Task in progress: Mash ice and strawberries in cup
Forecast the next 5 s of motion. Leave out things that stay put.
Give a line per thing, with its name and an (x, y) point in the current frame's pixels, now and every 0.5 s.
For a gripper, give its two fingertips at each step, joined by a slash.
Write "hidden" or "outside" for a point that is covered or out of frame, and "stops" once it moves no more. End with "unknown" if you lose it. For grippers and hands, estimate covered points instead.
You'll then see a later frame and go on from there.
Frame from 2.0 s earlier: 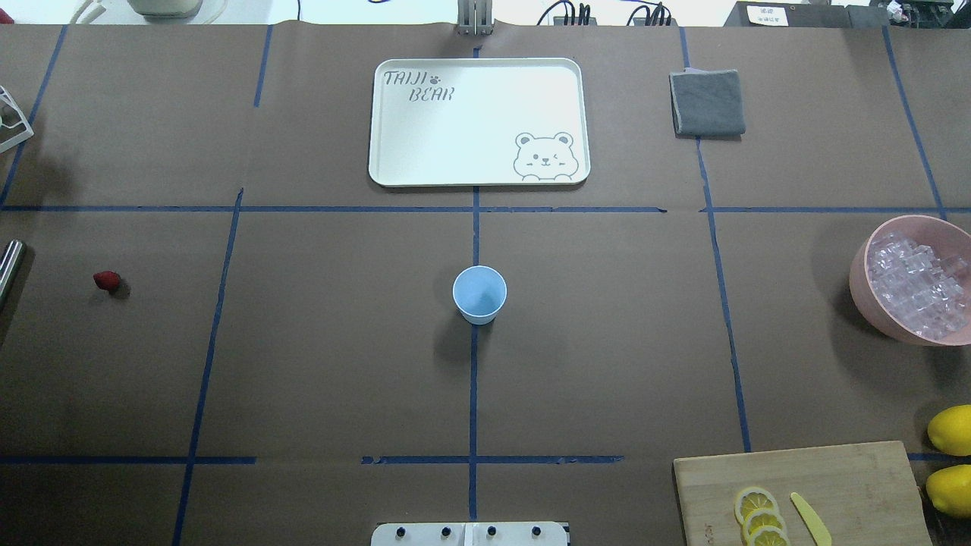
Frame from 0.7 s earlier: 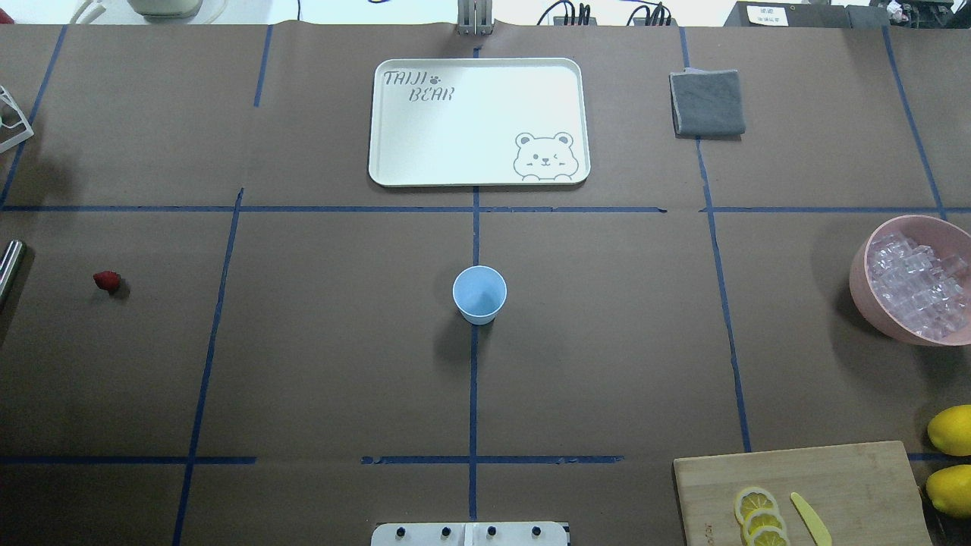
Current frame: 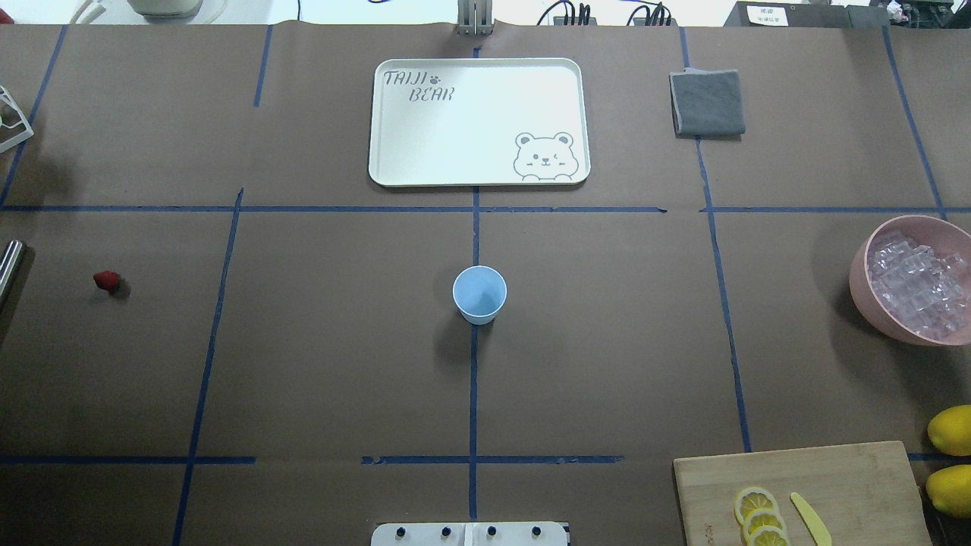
robot's right gripper: outside outside outside (969, 277)/outside (957, 290)/outside (949, 299)/(969, 285) (948, 302)/(969, 288) (944, 306)/(965, 292) stops

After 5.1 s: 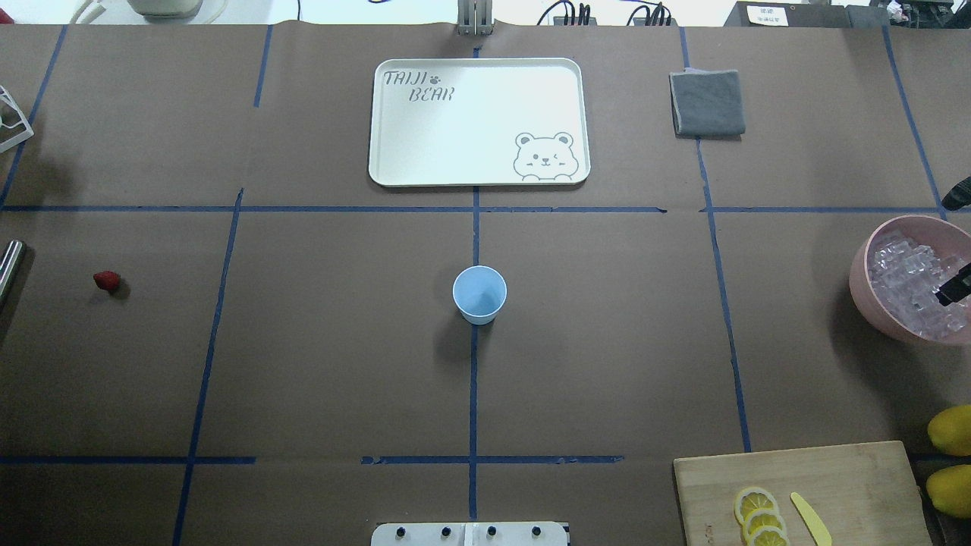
clear ice cube: (941, 300) (943, 295) (968, 266) (969, 220) (809, 218) (646, 228) (546, 268) (519, 278) (492, 288) (482, 291) (479, 293)
robot's right gripper: (939, 301)/(958, 288) (943, 296)/(953, 289) outside outside (824, 191)/(838, 187) (627, 230)/(643, 230) (536, 268)/(552, 267) (497, 272)/(512, 272) (482, 288)/(496, 287) (473, 291)/(488, 291) (469, 290)/(484, 290)

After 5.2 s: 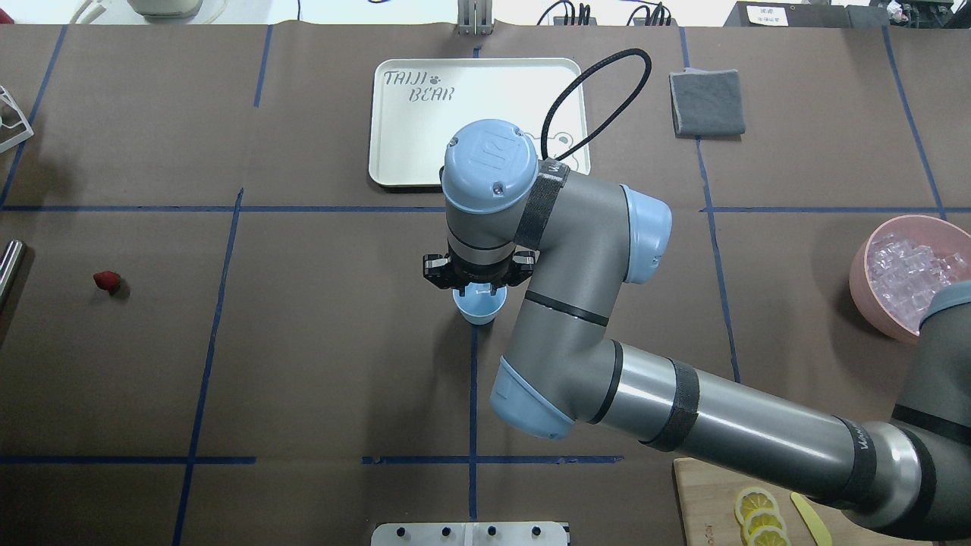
robot's right gripper: (464, 290)/(489, 289) (455, 289)/(494, 287) (442, 285)/(502, 283) (444, 264)/(507, 265) (562, 234)/(629, 237) (732, 230)/(801, 225) (863, 253)/(925, 239) (914, 273)/(969, 252) (919, 286)/outside (908, 303)/(958, 285) (904, 315)/(950, 294)

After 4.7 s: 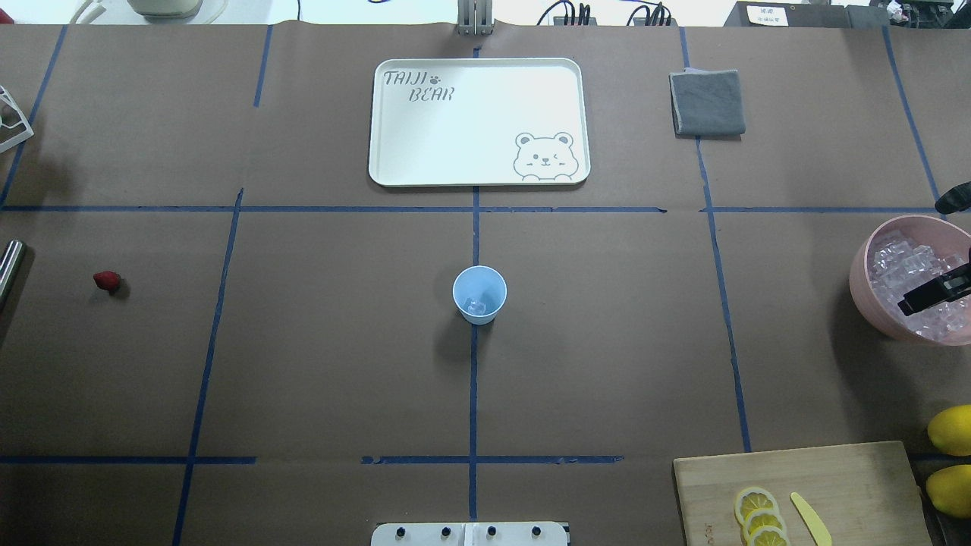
clear ice cube: (915, 317) (915, 317) (915, 317) (917, 316) (920, 315) (929, 304) (918, 270) (815, 224) (651, 239) (535, 272) (487, 294)
robot's right gripper: (904, 308)/(953, 289) (904, 316)/(950, 295) (904, 316)/(945, 296) (908, 316)/(940, 301) (917, 315)/(928, 310) (927, 303)/(937, 298) (923, 273)/(934, 269) (813, 227)/(825, 225) (637, 238)/(651, 238) (518, 277)/(532, 277) (473, 297)/(488, 297)

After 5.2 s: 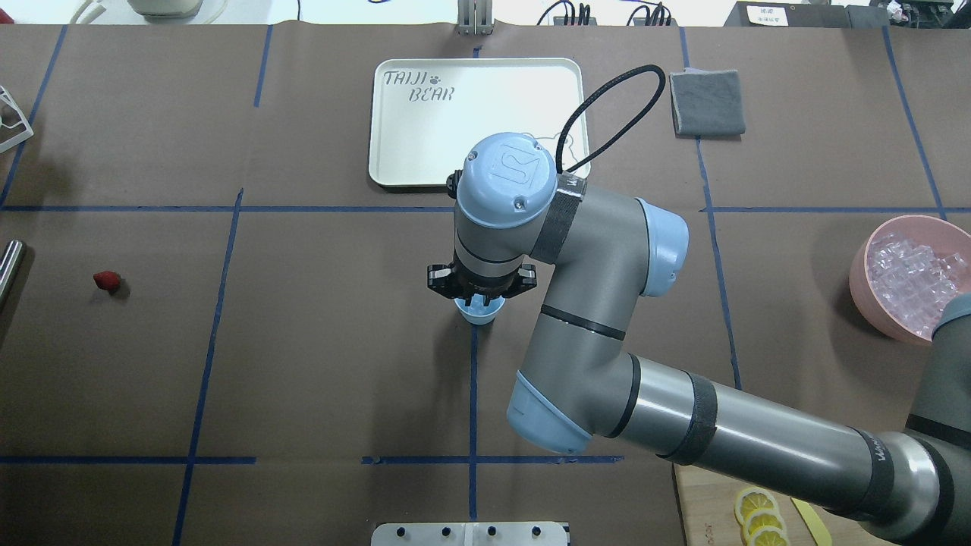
robot's right gripper: (469, 300)/(483, 300) (468, 300)/(483, 300) (468, 298)/(485, 298) (463, 295)/(491, 294) (449, 291)/(505, 291) (455, 265)/(519, 267) (574, 228)/(644, 233) (743, 233)/(814, 228) (868, 242)/(930, 230) (895, 255)/(953, 241) (905, 271)/(960, 257)

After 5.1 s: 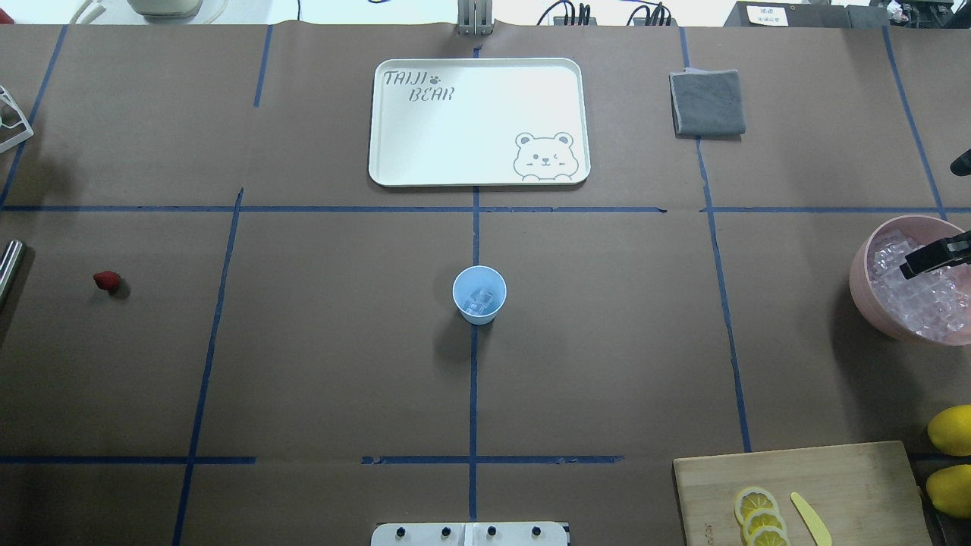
clear ice cube: (907, 270) (907, 270) (907, 270) (907, 270) (907, 270) (907, 270) (907, 270) (907, 270) (904, 258) (900, 240) (813, 191)
robot's right gripper: (905, 272)/(961, 258) (894, 266)/(947, 250) (896, 269)/(945, 251) (898, 270)/(939, 255) (899, 271)/(930, 259) (900, 272)/(931, 261) (901, 274)/(931, 263) (905, 271)/(920, 266) (905, 268)/(917, 263) (893, 238)/(907, 234) (778, 195)/(794, 191)

